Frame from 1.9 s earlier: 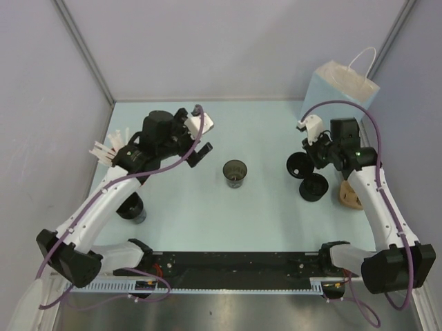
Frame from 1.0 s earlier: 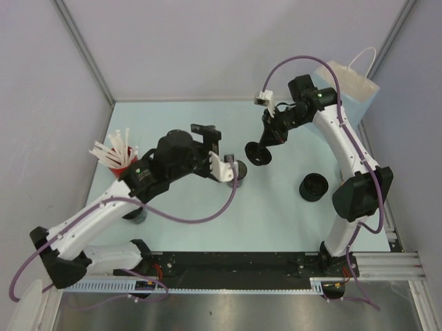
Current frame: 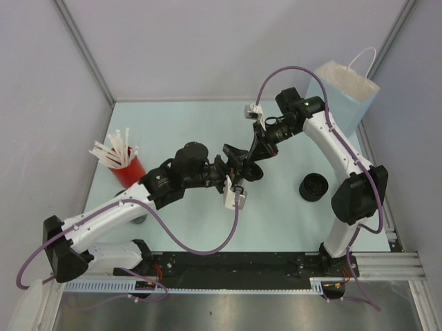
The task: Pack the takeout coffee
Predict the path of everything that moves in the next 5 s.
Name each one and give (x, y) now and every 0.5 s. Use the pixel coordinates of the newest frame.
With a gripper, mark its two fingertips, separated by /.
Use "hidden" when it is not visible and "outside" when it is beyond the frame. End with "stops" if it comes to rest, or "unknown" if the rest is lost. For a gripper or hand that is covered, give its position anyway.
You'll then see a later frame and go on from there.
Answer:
black plastic cup lid: (251, 170) (250, 172) (250, 169) (244, 159) (237, 142) (235, 149) (238, 155) (236, 165) (235, 168) stops
robot's left gripper: (249, 154)/(243, 177) (250, 162)/(246, 179) (248, 170)/(247, 175) (243, 163)/(242, 169) (226, 144)/(228, 150) (233, 149)/(236, 152) (237, 152)/(239, 154) (237, 154)/(239, 157) (232, 150)/(238, 157) (242, 168)/(249, 179) (242, 168)/(250, 179)
robot's right gripper: (247, 161)/(247, 160) (246, 163)/(246, 162) (247, 163)/(246, 161) (275, 134)/(283, 119) (272, 145)/(285, 124) (255, 142)/(270, 117) (248, 153)/(255, 135) (247, 152)/(251, 141) (264, 141)/(271, 129) (285, 139)/(297, 128) (286, 145)/(297, 134)

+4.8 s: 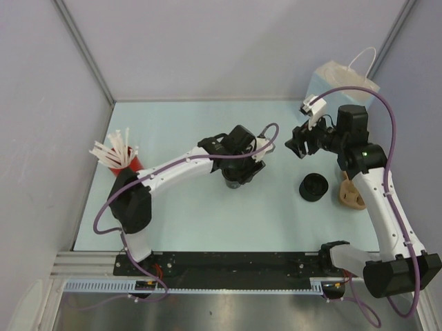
black plastic cup lid: (235, 170) (235, 170) (235, 168) (235, 167) (236, 161) (234, 148) (232, 177) (228, 215) (221, 253) (218, 261) (218, 262)
robot's left gripper: (242, 168)/(250, 180) (242, 168)/(249, 177) (243, 169)/(248, 176) (245, 172)/(246, 174) (244, 169)/(246, 171) (237, 144)/(239, 146) (233, 144)/(232, 145) (228, 143)/(227, 143) (221, 153)/(219, 151) (206, 145)/(204, 142) (198, 143)/(195, 140)
robot's right gripper: (286, 143)/(298, 132) (285, 145)/(297, 134) (285, 146)/(297, 135) (285, 147)/(297, 136) (284, 147)/(295, 136) (274, 151)/(286, 133) (258, 141)/(266, 120) (260, 136)/(266, 117) (258, 181)/(258, 159) (241, 243)/(230, 225) (237, 268)/(225, 255)

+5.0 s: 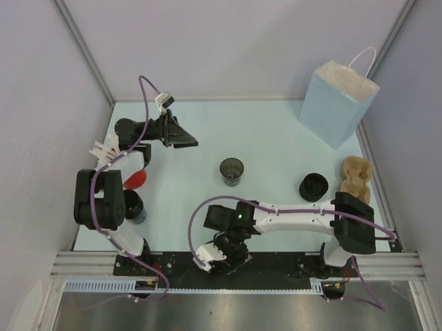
black plastic cup lid: (218, 262) (218, 262) (218, 260) (217, 232) (222, 183) (230, 172) (230, 171) (231, 168) (231, 157) (225, 160) (217, 171)
robot's left gripper: (198, 143)/(195, 140) (198, 143)/(195, 140) (198, 143)/(196, 140) (198, 143)/(196, 140) (208, 125)/(205, 125) (216, 102)/(207, 106) (198, 93)/(182, 119) (156, 34)/(165, 69) (195, 112)/(204, 136) (208, 139)/(204, 168) (214, 156)/(203, 184)
robot's right gripper: (237, 268)/(225, 255) (234, 272)/(225, 261) (226, 266)/(225, 265) (226, 249)/(225, 248) (227, 202)/(227, 201) (235, 185)/(234, 184) (236, 182)/(236, 181) (238, 180)/(238, 179) (239, 162)/(238, 161) (227, 173)/(227, 173) (220, 183)/(220, 182)

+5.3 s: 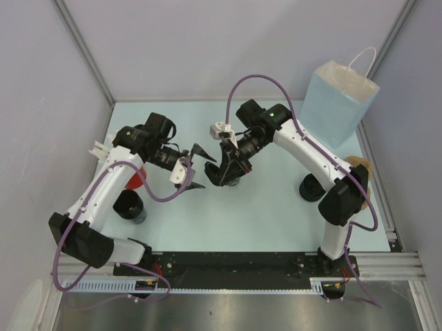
black plastic cup lid: (215, 174) (216, 176) (217, 178) (224, 173) (232, 158) (236, 155) stops
robot's left gripper: (216, 163)/(205, 187) (217, 170)/(212, 182) (217, 174)/(214, 180) (224, 178)/(222, 183) (232, 154)/(233, 158) (236, 158)/(237, 160) (237, 159)/(238, 161) (237, 159)/(238, 161) (236, 158)/(237, 160) (230, 148)/(235, 159) (198, 129)/(211, 143)
robot's right gripper: (220, 184)/(219, 183) (220, 184)/(220, 183) (224, 181)/(223, 179) (243, 156)/(242, 145) (249, 153)/(253, 139) (244, 151)/(246, 144) (241, 155)/(243, 149) (241, 153)/(243, 149) (242, 149)/(242, 149) stops

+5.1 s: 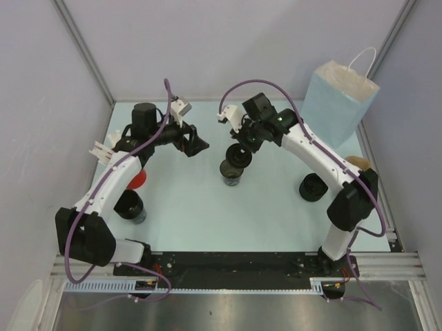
black plastic cup lid: (239, 156) (234, 164) (232, 165) stops
robot's left gripper: (195, 131)/(209, 144) (191, 131)/(205, 147) (191, 136)/(206, 151) stops
robot's right gripper: (243, 148)/(243, 148) (239, 158)/(239, 158) (236, 162)/(236, 162) stops

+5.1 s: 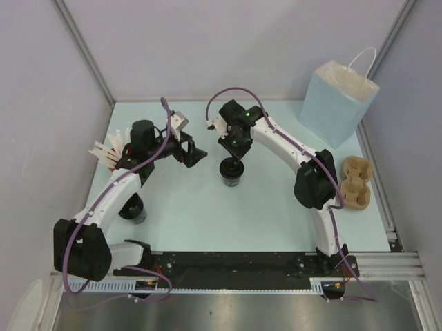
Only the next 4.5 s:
robot's left gripper: (192, 138)/(207, 153) (192, 138)/(207, 153) (196, 142)/(210, 156) (202, 147)/(215, 160) (211, 146)/(222, 158) (222, 149)/(231, 160) (223, 158)/(231, 167) (225, 159)/(233, 167) (225, 161)/(232, 169) (228, 164)/(232, 168)
robot's right gripper: (237, 161)/(238, 160) (235, 162)/(237, 161) (237, 161)/(240, 158) (234, 163)/(242, 155) (248, 135)/(265, 121) (262, 143)/(279, 128) (263, 141)/(279, 126) (263, 142)/(279, 127) (260, 145)/(276, 130) (256, 152)/(269, 138)

